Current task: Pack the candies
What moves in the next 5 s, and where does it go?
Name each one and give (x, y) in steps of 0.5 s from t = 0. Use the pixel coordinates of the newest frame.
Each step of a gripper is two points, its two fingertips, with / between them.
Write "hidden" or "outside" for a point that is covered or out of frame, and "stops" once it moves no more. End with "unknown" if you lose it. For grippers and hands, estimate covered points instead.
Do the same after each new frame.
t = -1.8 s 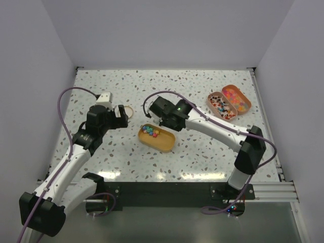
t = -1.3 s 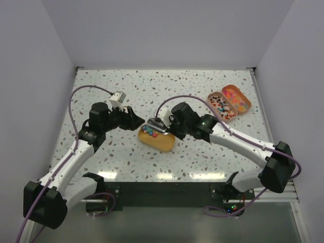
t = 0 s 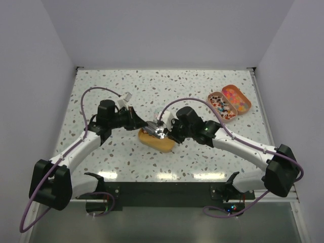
metal scoop: (160, 132) (161, 130) (163, 129) (163, 131) (165, 132) (167, 135) (169, 139) (169, 138) (165, 136) (160, 136) (157, 136)
robot's left gripper: (147, 124)/(147, 124) (147, 123)/(147, 123) (148, 123)/(148, 123) (148, 125)/(148, 124) (142, 126)/(146, 125) (129, 127)/(136, 126) (134, 132)/(139, 132) (137, 134)/(140, 134) (139, 134)/(140, 134) stops
robot's right gripper: (169, 137)/(170, 133) (171, 138)/(174, 133) (169, 135)/(170, 133) (170, 134)/(171, 133) (171, 134)/(172, 133) (174, 137)/(175, 136) (175, 139)/(175, 137) (173, 138)/(174, 137) (170, 137)/(171, 136) (168, 138)/(168, 136) (165, 139)/(166, 138)

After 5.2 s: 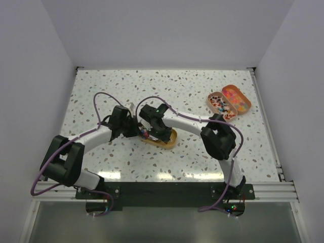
metal scoop: (156, 136) (154, 135) (153, 135) (153, 134) (154, 133) (160, 127) (167, 114) (166, 113) (163, 116) (164, 120) (166, 125)
pile of colorful star candies: (145, 133) (145, 132) (145, 132) (146, 131) (148, 131) (154, 124) (162, 112) (162, 114) (161, 117) hidden hidden
robot's left gripper: (141, 134)/(142, 134) (139, 134)/(140, 134) (137, 135)/(139, 135) (137, 134)/(138, 134) (137, 136)/(139, 136) (135, 135)/(141, 134) (117, 118)/(134, 116) (106, 114)/(124, 112) (105, 114)/(123, 112) (105, 114)/(123, 112) (115, 119)/(128, 119)
robot's right gripper: (166, 142)/(167, 141) (164, 144)/(164, 143) (163, 144)/(164, 143) (164, 142)/(164, 141) (164, 139)/(165, 138) (169, 134)/(170, 133) (182, 120)/(183, 119) (186, 119)/(186, 118) (183, 118)/(183, 117) (185, 116)/(185, 115) (183, 122)/(184, 120)

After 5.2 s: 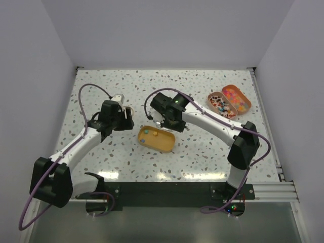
metal scoop: (167, 127) (168, 138) (165, 138) (161, 137) (158, 137) (155, 136) (156, 134) (159, 128) (163, 120) (164, 116) hidden
robot's left gripper: (122, 125)/(133, 124) (131, 135)/(139, 134) (136, 137)/(141, 136) (139, 137)/(142, 136) (139, 138)/(142, 137) (131, 136)/(142, 134) (121, 124)/(136, 122) (114, 120)/(130, 118) (109, 118)/(126, 117) (107, 117)/(123, 115) (107, 117)/(123, 115)
robot's right gripper: (182, 129)/(182, 128) (180, 139)/(180, 138) (177, 139)/(178, 138) (169, 137)/(169, 136) (166, 140)/(166, 139) (166, 141)/(167, 140) (168, 138)/(168, 137) (168, 134)/(169, 133) (182, 122)/(183, 121) (189, 119)/(189, 118) (188, 116)/(188, 115)

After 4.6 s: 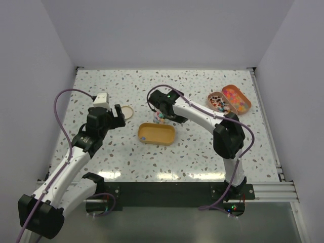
yellow oval tray: (156, 134) (156, 134) (156, 134) (156, 134) (156, 134) (156, 134) (156, 136) (160, 133) (174, 128) (190, 123) (200, 117)
metal scoop: (164, 114) hidden hidden (189, 154) (188, 158) (191, 161) (195, 158) (190, 159) (192, 159) stops
robot's right gripper: (187, 118)/(188, 117) (189, 115)/(189, 114) (199, 125)/(200, 124) (198, 158)/(199, 157) (189, 167)/(196, 162) (163, 146)/(168, 138) (157, 143)/(158, 141) (159, 143)/(159, 143) (177, 132)/(177, 132) (188, 128)/(188, 128) (195, 125)/(195, 125)

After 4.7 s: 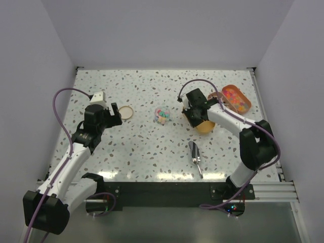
pink tray of lollipops: (222, 106) (222, 106) (222, 106) (222, 106) (222, 106) (219, 104) (220, 105) (221, 104) (217, 101) (185, 111) (154, 136)
robot's left gripper: (104, 117)/(120, 115) (104, 117)/(121, 115) (104, 117)/(121, 115) (104, 116)/(120, 114) (103, 116)/(120, 114) (104, 116)/(120, 114) (104, 117)/(121, 115) (105, 118)/(121, 115) (105, 118)/(121, 115) (104, 118)/(120, 115) (97, 121)/(114, 116)
robot's right gripper: (192, 125)/(192, 125) (196, 122)/(196, 122) (196, 122)/(200, 119) (223, 106)/(231, 107) (231, 114)/(236, 117) (220, 108)/(225, 109) (211, 107)/(215, 106) (211, 106)/(212, 106) (209, 103)/(209, 103) (171, 117)/(171, 117) (148, 143)/(148, 143)

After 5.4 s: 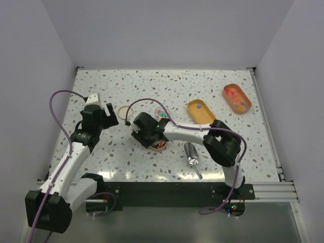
metal scoop: (192, 158) (191, 159) (192, 159) (192, 159) (192, 159) (188, 153) (174, 135) (166, 126) (165, 126) (165, 127) (164, 129)
robot's left gripper: (99, 120)/(115, 116) (130, 123)/(144, 124) (169, 132)/(179, 138) (184, 139)/(190, 144) (185, 144)/(188, 146) (188, 144)/(188, 144) (166, 124)/(166, 124) (151, 120)/(151, 120) (151, 119)/(151, 119) (149, 120)/(149, 120) (148, 125)/(149, 125)
robot's right gripper: (143, 144)/(146, 140) (173, 123)/(183, 118) (198, 131)/(211, 129) (199, 134)/(213, 133) (200, 135)/(214, 134) (198, 136)/(211, 134) (189, 135)/(200, 129) (178, 135)/(185, 127) (173, 135)/(176, 131) (173, 135)/(174, 133) (172, 134)/(173, 132)

